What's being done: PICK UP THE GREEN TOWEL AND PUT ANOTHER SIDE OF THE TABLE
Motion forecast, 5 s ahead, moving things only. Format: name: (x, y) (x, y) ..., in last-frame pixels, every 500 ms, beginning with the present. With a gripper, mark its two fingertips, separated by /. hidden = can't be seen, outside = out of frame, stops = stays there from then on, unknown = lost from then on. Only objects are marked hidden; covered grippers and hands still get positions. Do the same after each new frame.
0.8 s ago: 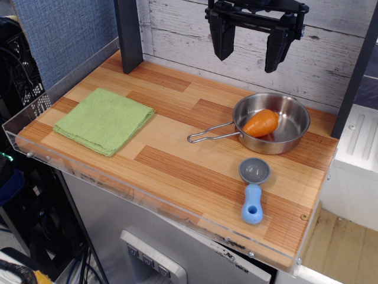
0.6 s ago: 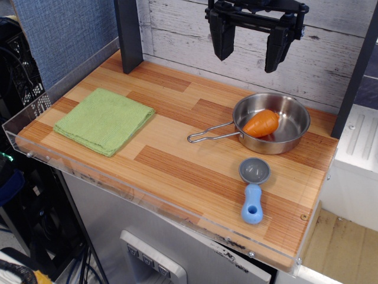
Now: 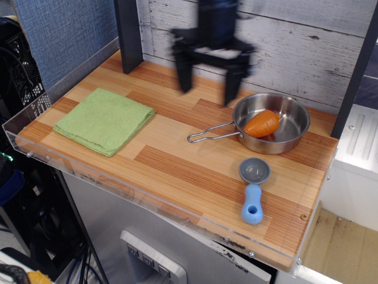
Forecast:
green towel: (104, 121) (104, 121) (104, 121) (104, 121) (104, 121) (104, 121) (105, 120) (106, 119) (129, 106) (165, 96) (184, 105)
black robot gripper: (185, 92)/(228, 105) (105, 83)/(142, 93) (83, 89)/(119, 99) (66, 97)/(99, 107) (71, 102)/(102, 113) (77, 103)/(106, 115) (88, 111)/(116, 122) (93, 114)/(120, 125) (117, 100)/(143, 111) (152, 90)/(178, 99) (171, 95)/(199, 105)

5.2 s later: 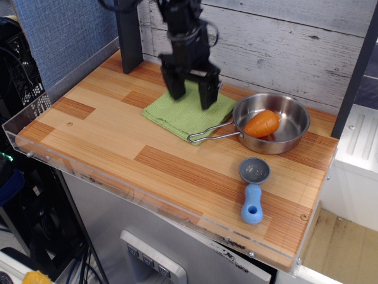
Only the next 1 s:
black robot gripper: (177, 99)/(206, 109) (165, 67)/(197, 77) (159, 53)/(195, 60)

